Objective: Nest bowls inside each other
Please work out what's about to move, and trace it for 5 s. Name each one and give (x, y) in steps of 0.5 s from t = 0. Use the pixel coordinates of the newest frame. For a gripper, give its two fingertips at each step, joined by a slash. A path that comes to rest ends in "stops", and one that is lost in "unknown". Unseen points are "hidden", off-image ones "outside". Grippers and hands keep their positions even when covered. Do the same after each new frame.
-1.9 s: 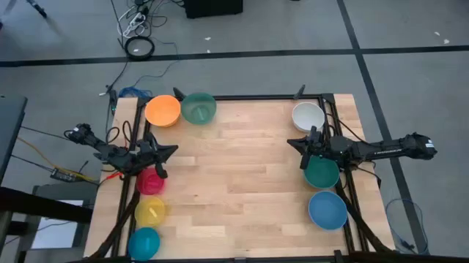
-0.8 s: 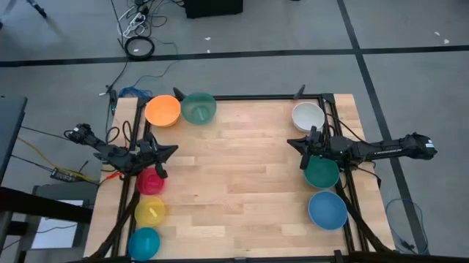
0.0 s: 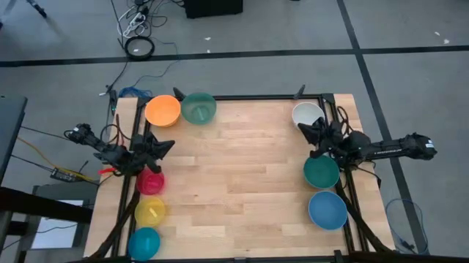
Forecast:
translucent green bowl: (199, 108) (199, 108) (199, 108) (199, 108) (199, 108) (199, 108) (199, 108) (199, 108) (204, 113) (214, 123) (227, 145)
robot's left gripper: (174, 142)/(174, 143) (170, 138)/(170, 139) (168, 132)/(169, 132) (171, 133)/(171, 133) (185, 143)/(186, 145) (198, 140)/(198, 141) (218, 126)/(219, 128) (202, 107)/(203, 109) (209, 119)/(210, 120) (226, 131)/(226, 132) (235, 155)/(235, 157)
robot's right gripper: (298, 125)/(298, 125) (288, 129)/(288, 129) (254, 132)/(254, 132) (229, 127)/(229, 127) (229, 109)/(229, 109) (228, 109)/(228, 109) (230, 120)/(230, 120) (241, 115)/(241, 115) (245, 117)/(245, 117) (250, 122)/(250, 122) (268, 118)/(268, 118)

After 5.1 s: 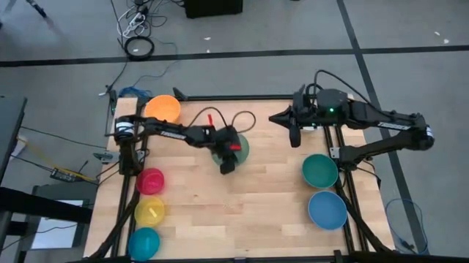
translucent green bowl: (230, 150) (234, 157) stops
orange bowl: (163, 110) (163, 110) (163, 110) (163, 110) (163, 110) (163, 110) (163, 110) (172, 107) (187, 112) (220, 148) (231, 157)
robot's left gripper: (237, 160)/(237, 162) (243, 171)/(243, 173) (233, 142)/(234, 146) (193, 121)/(195, 125) (170, 122)/(173, 126) (167, 120)/(172, 126) (169, 122)/(174, 128) (173, 127)/(173, 127) (196, 122)/(196, 122) (219, 167)/(219, 167) (228, 172)/(228, 173)
robot's right gripper: (269, 119)/(269, 119) (268, 129)/(268, 129) (268, 135)/(268, 135) (269, 136)/(269, 136) (271, 127)/(271, 127) (271, 124)/(271, 124) (270, 124)/(270, 124) (271, 122)/(271, 122) (272, 118)/(272, 118) (283, 108)/(283, 108) (284, 112)/(284, 112)

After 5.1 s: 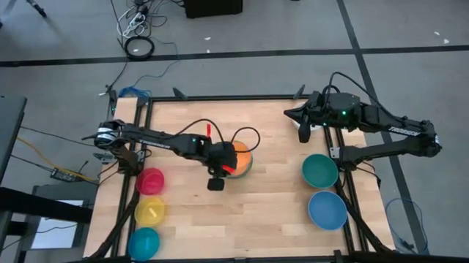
white bowl: (309, 117) (309, 117) (309, 117) (306, 118) (302, 118) (290, 124) (250, 148) (238, 161) stops
robot's left gripper: (231, 171)/(230, 174) (227, 144)/(227, 155) (190, 117)/(195, 129) (181, 115)/(187, 126) (180, 115)/(185, 126) (173, 111)/(179, 121) (169, 108)/(177, 118) (168, 110)/(176, 120) (169, 113)/(176, 123) (189, 130)/(194, 139) (194, 135)/(198, 146)
robot's right gripper: (284, 113)/(284, 113) (290, 123)/(293, 121) (296, 136)/(299, 134) (292, 129)/(298, 126) (294, 130)/(299, 128) (274, 130)/(274, 130) (247, 169)/(247, 169) (234, 175)/(234, 174) (255, 174)/(260, 161) (296, 188)/(304, 179) (303, 190)/(312, 184)

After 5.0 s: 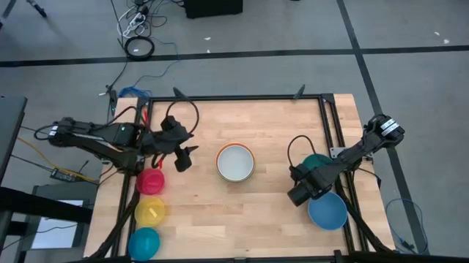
dark green bowl: (319, 171) (289, 168) (260, 165) (236, 163) (236, 164) (235, 165) (235, 165) hidden hidden hidden hidden
blue bowl: (328, 210) (328, 211) (328, 211) (328, 212) (328, 212) (327, 212) (326, 213) (297, 198) (267, 183) (237, 169) (239, 168)
robot's left gripper: (194, 135)/(198, 146) (193, 139)/(197, 150) (192, 138)/(196, 149) (190, 137)/(194, 148) (198, 146)/(201, 157) (206, 152)/(209, 163) (206, 151)/(208, 162) (199, 140)/(203, 152) (196, 138)/(200, 150) (194, 138)/(198, 150) (191, 143)/(195, 154)
robot's right gripper: (303, 190)/(312, 184) (291, 184)/(291, 184) (241, 176)/(241, 176) (234, 182)/(236, 176) (280, 200)/(290, 187) (312, 229)/(324, 220) (312, 230)/(316, 227) (279, 201)/(279, 201) (244, 171)/(244, 171) (232, 190)/(232, 189) (238, 183)/(241, 173)

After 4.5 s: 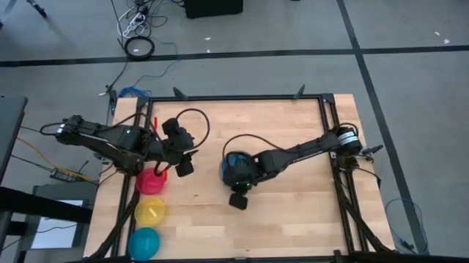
pink bowl: (150, 181) (150, 181) (150, 181) (151, 181) (152, 175) (176, 166) (203, 164) (223, 166) (243, 169) stops
robot's left gripper: (194, 138)/(198, 150) (191, 143)/(195, 154) (162, 174)/(165, 185) (152, 187)/(155, 197) (156, 188)/(156, 190) (178, 185)/(178, 185) (215, 172)/(215, 172) (231, 181)/(231, 181) (235, 172)/(233, 182) (180, 197)/(179, 210) (160, 215)/(162, 227)
robot's right gripper: (232, 190)/(232, 189) (238, 183)/(241, 173) (230, 157)/(233, 145) (240, 141)/(245, 129) (240, 139)/(246, 128) (246, 133)/(251, 122) (256, 136)/(262, 125) (257, 137)/(263, 126) stops

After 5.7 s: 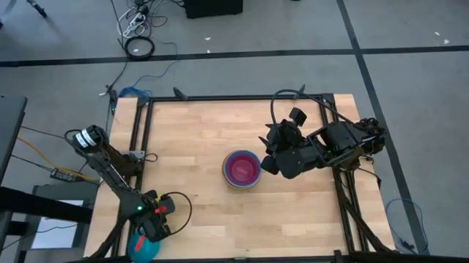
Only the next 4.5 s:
yellow bowl: (152, 207) (190, 185) (215, 176) (237, 169) (241, 169) stops
turquoise bowl: (144, 245) (144, 245) (144, 245) (144, 245) (144, 245) (144, 245) (144, 245) (144, 245) (144, 245) (159, 221)
robot's left gripper: (162, 216)/(163, 220) (191, 199)/(191, 199) (226, 180)/(226, 180) (236, 182)/(235, 186) (222, 176)/(220, 191) (178, 230)/(177, 246) (153, 258)/outside (152, 260)/outside (151, 256)/outside (153, 243)/(153, 243)

